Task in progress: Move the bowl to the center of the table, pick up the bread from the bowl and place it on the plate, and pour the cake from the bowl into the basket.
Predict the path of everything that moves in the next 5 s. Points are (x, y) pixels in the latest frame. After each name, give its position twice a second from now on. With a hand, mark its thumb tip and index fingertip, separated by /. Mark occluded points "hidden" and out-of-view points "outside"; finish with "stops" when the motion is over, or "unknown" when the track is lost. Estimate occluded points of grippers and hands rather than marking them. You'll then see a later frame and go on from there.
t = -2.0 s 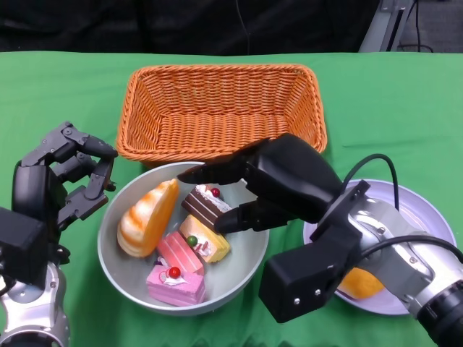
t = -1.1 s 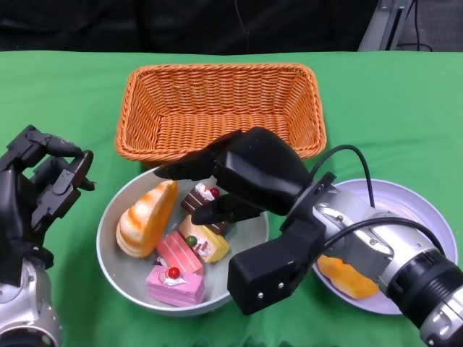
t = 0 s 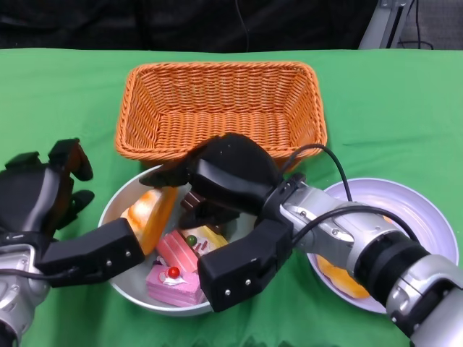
orange and white striped bread ring: (147, 218) (147, 218) (147, 218) (147, 218) (147, 219) (148, 221) (149, 222) (150, 223) (150, 223) (149, 223) (155, 228)
pale grey-green bowl: (182, 238) (182, 238) (182, 238) (182, 238) (182, 238) (182, 238) (182, 238) (181, 237) (176, 231) (174, 230) (184, 236)
pink cake slice with cherry: (175, 285) (175, 285) (175, 285) (175, 285) (175, 285) (175, 285) (175, 285) (174, 283) (170, 276) (169, 274) (182, 283)
left robot hand: (92, 194)/(88, 177) (89, 176)/(79, 165) (81, 148)/(67, 145) (60, 151)/(53, 147) (40, 147)/(37, 137) (37, 142)/(25, 114) (45, 135)/(14, 101) (46, 135)/(14, 100) (47, 133)/(15, 99) (48, 132)/(17, 98) (53, 135)/(23, 99)
right robot hand: (179, 222)/(140, 180) (174, 219)/(133, 175) (174, 222)/(133, 179) (177, 226)/(135, 184) (179, 229)/(138, 187) (184, 232)/(142, 191) (187, 234)/(144, 192) (188, 235)/(147, 193) (190, 237)/(151, 196) (187, 235)/(150, 194) (181, 228)/(155, 210)

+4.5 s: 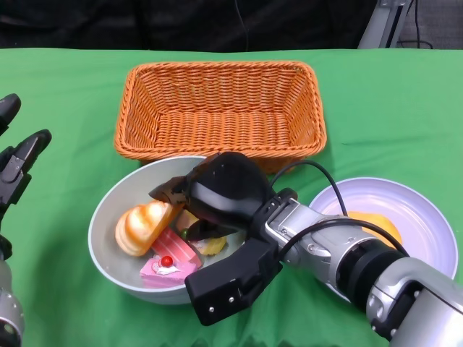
orange and white striped bread ring: (149, 223) (155, 228) (157, 227) (161, 222) (178, 205) (203, 183) (228, 161) (286, 176) (345, 191) (353, 207) (361, 223)
pale grey-green bowl: (174, 230) (184, 236) stops
pink cake slice with cherry: (169, 274) (182, 283) stops
plain golden bread ring: (360, 252) (361, 252) (361, 252) (360, 253) (359, 254) (358, 254) (358, 254) (357, 254) (357, 254) (354, 249) (352, 244)
left robot hand: (48, 132)/(17, 98) (53, 135)/(23, 99) (56, 137)/(25, 100) (60, 139)/(32, 102) (65, 141)/(39, 103) (73, 144)/(48, 105) (80, 147)/(58, 108) (88, 154)/(78, 121) (95, 160)/(98, 135) (99, 162)/(103, 141) (103, 164)/(108, 148)
right robot hand: (187, 235)/(150, 194) (181, 228)/(155, 210) (182, 228)/(159, 212) (184, 223)/(160, 208) (200, 208)/(177, 193) (230, 192)/(203, 175) (260, 176)/(228, 158) (314, 192)/(284, 173) (367, 208)/(339, 189) (376, 229)/(346, 206) (384, 250)/(352, 224)

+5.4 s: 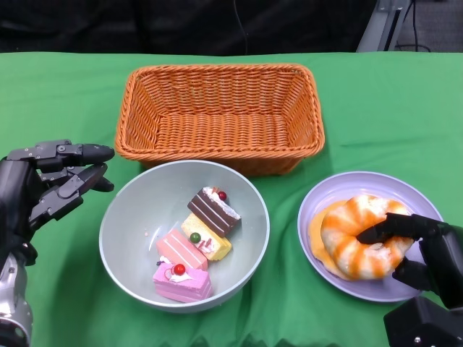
orange and white striped bread ring: (367, 236) (362, 223) (358, 211) (357, 211) (358, 218) (362, 230) stops
lavender plate: (373, 236) (372, 227) (371, 219) stops
plain golden bread ring: (350, 240) (349, 228) (349, 218) stops
left robot hand: (106, 166)/(113, 153) (106, 166)/(113, 153) (105, 166)/(113, 153) (105, 166)/(113, 153) (103, 165)/(111, 153) (103, 165)/(110, 153) (104, 165)/(111, 154) (104, 170)/(112, 154) (101, 194)/(113, 150) (97, 217)/(114, 147) (103, 248)/(133, 175)
right robot hand: (391, 266)/(357, 238) (377, 254)/(359, 220) (366, 243)/(360, 204) (365, 241)/(361, 202) (369, 251)/(365, 204) (370, 254)/(374, 184) (363, 231)/(372, 167) (355, 205)/(345, 183) (357, 207)/(349, 193) (359, 209)/(353, 203) (361, 211)/(355, 207)

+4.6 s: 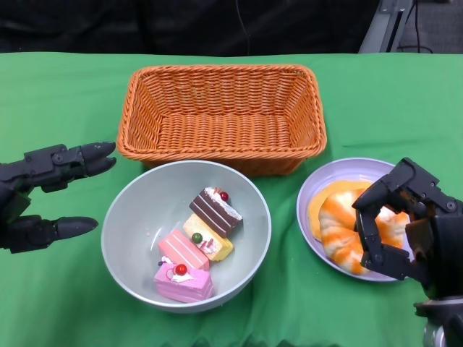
pink cake slice with cherry: (182, 283) (182, 283) (182, 283) (182, 283) (182, 283) (182, 283) (182, 283) (183, 283) (186, 284) (189, 285) (193, 284)
left robot hand: (96, 223)/(114, 146) (106, 257)/(140, 186) (107, 275)/(155, 217) (108, 283)/(158, 236) (108, 289)/(158, 253) (109, 292)/(157, 262) (110, 294)/(156, 268) (116, 294)/(160, 269) (125, 297)/(167, 274) (133, 297)/(170, 277) (137, 298)/(176, 277)
right robot hand: (360, 210)/(354, 206) (361, 212)/(355, 207) (362, 215)/(355, 211) (362, 217)/(355, 213) (361, 220)/(355, 215) (361, 222)/(355, 217) (362, 224)/(356, 219) (364, 226)/(357, 222) (366, 229)/(360, 224) stops

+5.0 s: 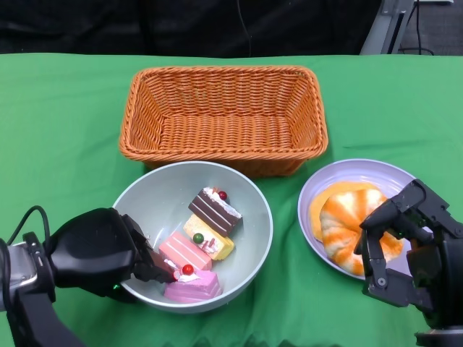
pale grey-green bowl: (190, 236) (191, 233) (193, 233) (194, 235) (192, 234) (190, 233) (191, 230) (197, 227) (208, 226) (210, 210) (206, 178)
chocolate cake slice: (216, 212) (216, 207) (217, 207) (218, 210) (216, 209) (214, 207) (212, 204) (215, 201) (229, 202) (230, 186) (228, 152)
yellow cake slice: (208, 237) (210, 233) (211, 233) (211, 236) (210, 236) (208, 234) (208, 231) (213, 228) (224, 230) (225, 214) (225, 181)
salmon striped cake slice: (185, 254) (193, 249) (196, 248) (193, 250) (191, 249) (190, 247) (192, 246) (197, 244) (206, 243) (206, 228) (207, 199)
pink cake slice with cherry: (192, 285) (202, 278) (203, 278) (198, 282) (197, 281) (200, 279) (205, 273) (214, 267) (218, 269) (219, 253) (221, 222)
left robot hand: (137, 298)/(175, 278) (136, 299)/(189, 265) (138, 298)/(189, 266) (140, 296)/(177, 279) (141, 297)/(167, 287) (141, 297)/(158, 292) (147, 298)/(164, 289) (157, 297)/(172, 283) (160, 293)/(172, 281) (162, 277)/(171, 264) (166, 251)/(172, 237)
right robot hand: (367, 231)/(360, 226) (368, 231)/(361, 226) (369, 231)/(362, 226) (369, 231)/(362, 226) (368, 231)/(362, 226) (368, 232)/(362, 227) (371, 232)/(364, 227) (371, 232)/(365, 225) (371, 232)/(364, 226) (367, 234)/(359, 229) (361, 241)/(352, 235)

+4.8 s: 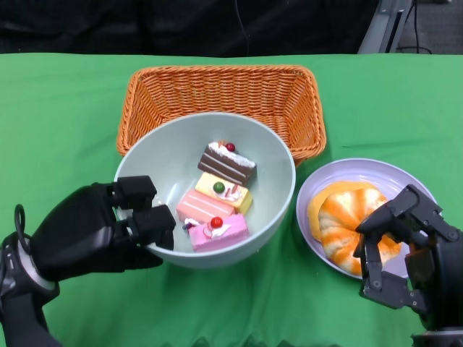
pale grey-green bowl: (205, 189) (209, 160) (224, 133) (238, 105) (254, 80) (273, 57) (287, 43) (298, 25) (294, 24) (278, 20) (269, 13)
chocolate cake slice: (227, 163) (229, 134) (240, 111) (252, 88) (263, 68) (274, 52) hidden hidden (262, 105) (262, 107) (262, 109)
yellow cake slice: (224, 193) (227, 164) (241, 138) (254, 111) (263, 95) hidden hidden hidden (250, 119) (249, 121) (249, 123)
salmon striped cake slice: (205, 210) (210, 182) (228, 156) (246, 129) (257, 114) hidden hidden hidden (242, 140) stops
pink cake slice with cherry: (218, 233) (225, 204) (241, 171) (258, 138) (268, 118) hidden hidden hidden (267, 119) (249, 115) (237, 113)
left robot hand: (162, 261)/(168, 247) (172, 235)/(177, 220) (193, 208)/(198, 183) (213, 180)/(218, 145) (237, 153)/(239, 108) (265, 127)/(262, 71) (283, 85)/(258, 41) (294, 32)/(250, 7) (271, 4)/(242, 22) (248, 1)/(234, 28) (235, 0)/(230, 27)
right robot hand: (365, 236)/(357, 230) (355, 249)/(345, 244) (349, 251)/(338, 256) (342, 254)/(332, 268) (334, 260)/(324, 279) (324, 270)/(314, 291) (319, 277)/(311, 297) (315, 281)/(308, 301) stops

